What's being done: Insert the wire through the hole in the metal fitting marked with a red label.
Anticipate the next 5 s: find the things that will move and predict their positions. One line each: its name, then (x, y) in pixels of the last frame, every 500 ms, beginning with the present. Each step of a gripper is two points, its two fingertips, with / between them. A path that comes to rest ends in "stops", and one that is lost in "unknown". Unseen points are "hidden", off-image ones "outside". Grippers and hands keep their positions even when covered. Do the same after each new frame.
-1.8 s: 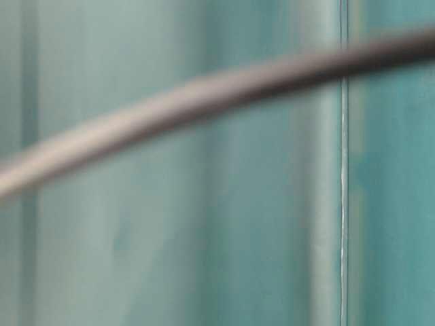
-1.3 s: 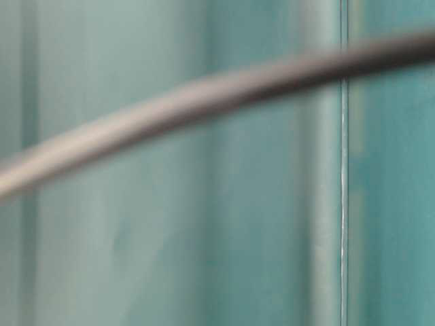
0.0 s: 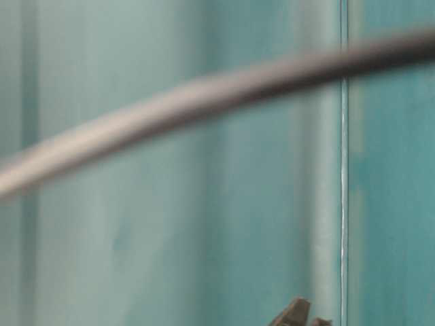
thin white wire: hidden hidden hidden hidden hidden hidden hidden hidden hidden (412, 67) (376, 59)
left gripper: (304, 300)/(327, 321) (328, 301)/(353, 323) (341, 302)/(366, 324) (345, 303)/(369, 325) (347, 303)/(370, 325) (356, 306)/(375, 325) (357, 306)/(376, 325) (356, 305)/(376, 325) (353, 304)/(375, 325) (351, 303)/(374, 325) (331, 306)/(354, 325)
right gripper: outside (349, 5)/(367, 0) (377, 18)/(394, 5) (412, 35)/(422, 19) (434, 46)/(434, 33) outside outside outside outside (401, 53)/(410, 42) (367, 44)/(379, 33)

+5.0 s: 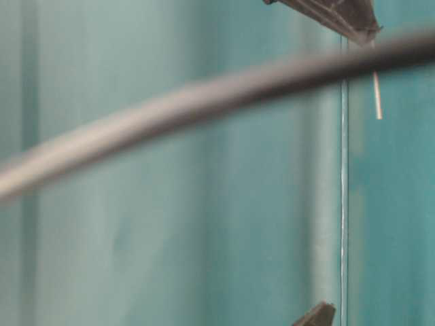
thin white wire: (374, 58) (398, 54) (422, 51) hidden hidden hidden hidden hidden hidden hidden hidden
right gripper: (366, 43)/(377, 33) (390, 26)/(401, 18) (414, 9)/(424, 4) outside outside outside outside outside outside outside outside

